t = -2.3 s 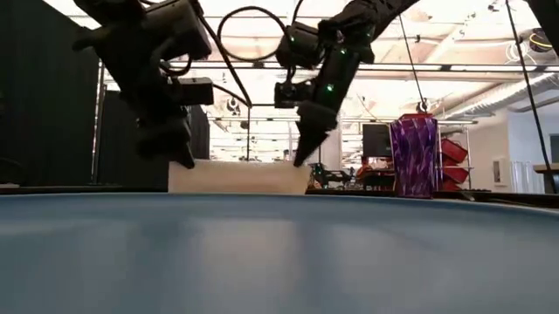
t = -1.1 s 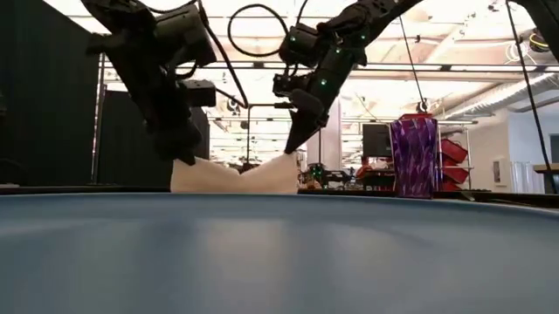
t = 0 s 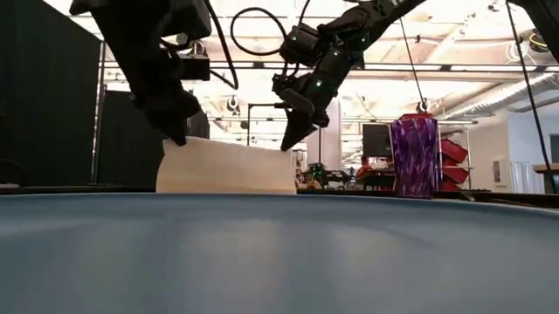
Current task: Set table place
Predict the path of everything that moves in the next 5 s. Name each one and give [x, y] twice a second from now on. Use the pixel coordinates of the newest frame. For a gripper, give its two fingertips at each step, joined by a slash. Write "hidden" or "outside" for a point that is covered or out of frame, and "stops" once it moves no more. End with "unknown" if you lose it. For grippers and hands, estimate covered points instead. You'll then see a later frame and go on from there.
white paper napkin: [226, 169] [220, 177] [218, 182] [217, 183] [214, 182] [215, 181] [213, 175] [209, 174] [205, 174] stops
left gripper: [183, 146]/[181, 143] [175, 166]/[172, 163] [173, 177]/[170, 175] [175, 177]/[173, 174] [178, 173]/[176, 170] [181, 170]/[178, 167] [187, 159]/[185, 157] stops
right gripper: [282, 151]/[285, 149] [276, 162]/[279, 160] [271, 165]/[274, 163] [270, 169]/[275, 170] [271, 177]/[280, 182] [277, 181]/[282, 191] [264, 189]/[270, 192] [252, 178]/[256, 177] [239, 160]/[243, 159] [231, 152]/[235, 151] [229, 161]/[237, 158]

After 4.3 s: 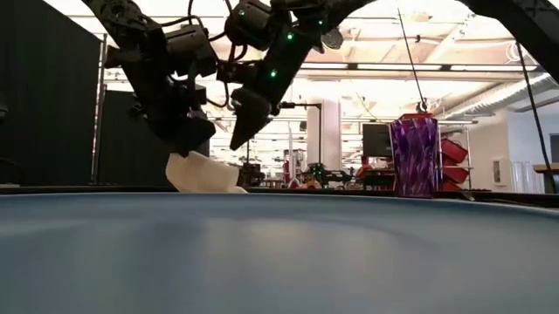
white paper napkin: [204, 174] [204, 174] [204, 174] [204, 174] [204, 174] [204, 175] [204, 176] [207, 176] [217, 170] [224, 173] [226, 175]
left gripper: [185, 158]/[183, 155] [185, 157]/[184, 154] [185, 156]/[185, 153] [185, 154]/[185, 152] [177, 159]/[190, 156] [174, 160]/[191, 157] [174, 160]/[191, 157] [175, 157]/[191, 154] [179, 145]/[191, 145] [189, 149]/[192, 148] [191, 158]/[188, 155]
right gripper: [231, 149]/[235, 148] [229, 157]/[236, 155] [227, 165]/[237, 162] [225, 174]/[238, 168] [221, 176]/[239, 183] [217, 187]/[236, 189] [219, 192]/[233, 191] [228, 187]/[232, 186] [246, 170]/[249, 167] [264, 172]/[266, 170] [271, 173]/[274, 171]

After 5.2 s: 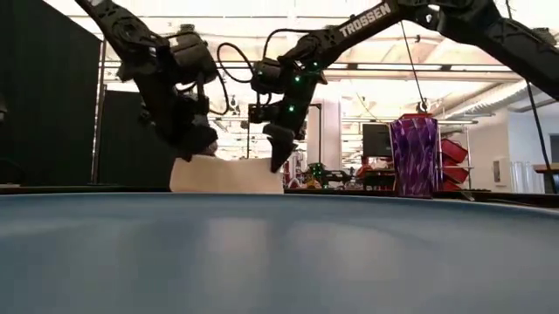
white paper napkin: [226, 176] [235, 179] [235, 178] [236, 179] [233, 181] [230, 182] [229, 181] [229, 180] [223, 180] [218, 181] [212, 186]
left gripper: [189, 162]/[186, 160] [196, 177]/[193, 174] [197, 179]/[194, 176] [195, 181]/[192, 178] [193, 182]/[190, 179] [191, 181]/[189, 178] [192, 178]/[189, 175] [193, 176]/[190, 173] [189, 175]/[187, 172] [190, 176]/[186, 173] [196, 175]/[181, 168]
right gripper: [273, 173]/[275, 171] [276, 172]/[279, 169] [270, 168]/[279, 167] [274, 168]/[278, 166] [280, 167]/[283, 165] [282, 166]/[286, 166] [281, 166]/[286, 170] [280, 163]/[286, 170] [278, 159]/[285, 168] [275, 142]/[282, 151] [270, 129]/[276, 139]

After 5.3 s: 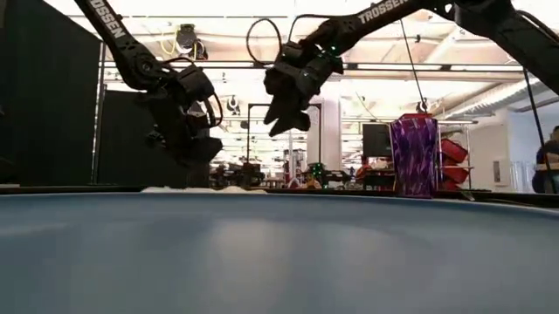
left gripper: [200, 176]/[178, 167] [199, 177]/[175, 169] [189, 160]/[167, 155] [179, 144]/[160, 140] [174, 117]/[158, 114] [174, 100]/[161, 99] stops
right gripper: [265, 124]/[270, 136] [259, 133]/[264, 146] [254, 157]/[265, 165] [249, 181]/[267, 183] [225, 178]/[247, 188] [214, 164]/[235, 186] [232, 164]/[245, 179] [256, 171]/[259, 169] [259, 185]/[262, 183] [258, 191]/[261, 190] [259, 194]/[263, 192]

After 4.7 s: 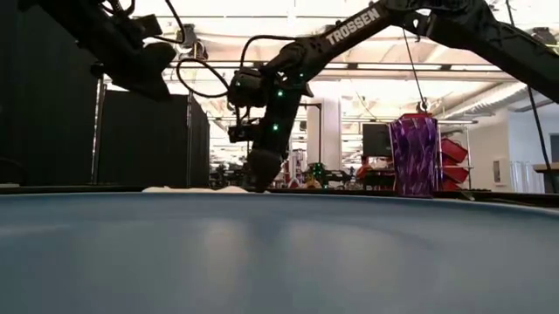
white paper napkin: [206, 191] [206, 191] [206, 191] [203, 191] [236, 173] [252, 163] stops
left gripper: [171, 101]/[159, 99] [172, 102]/[160, 99] [172, 103]/[159, 100] [171, 104]/[159, 101] [171, 104]/[159, 102] [189, 138]/[179, 133] [201, 157]/[186, 151] [209, 169]/[187, 163] [216, 181]/[188, 175] [215, 192]/[184, 190] [217, 169]/[194, 176]
right gripper: [258, 194]/[261, 192] [261, 194]/[264, 193] [262, 194]/[265, 193] [257, 193]/[261, 191] [261, 141]/[264, 139] [269, 117]/[273, 116] [275, 116]/[278, 115] [279, 118]/[281, 117] [282, 120]/[285, 119] [283, 120]/[285, 120] [287, 116]/[290, 115]

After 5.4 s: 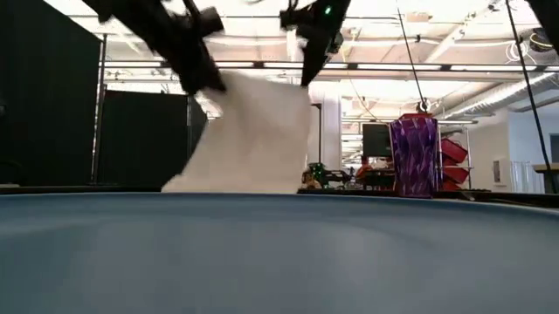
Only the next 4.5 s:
white paper napkin: [246, 138] [226, 120] [206, 102] [203, 102] [205, 105] [208, 108] [214, 106] [223, 106] [223, 113] [215, 116]
left gripper: [224, 91]/[192, 95] [211, 52]/[191, 57] [198, 14]/[190, 18] outside outside outside outside outside [212, 4]/[209, 8] [211, 6]/[207, 10]
right gripper: [302, 86]/[306, 85] [299, 52]/[303, 53] [297, 18]/[301, 20] outside outside outside [367, 21]/[372, 18] [309, 41]/[313, 43] [286, 61]/[300, 66] [259, 90]/[262, 91]

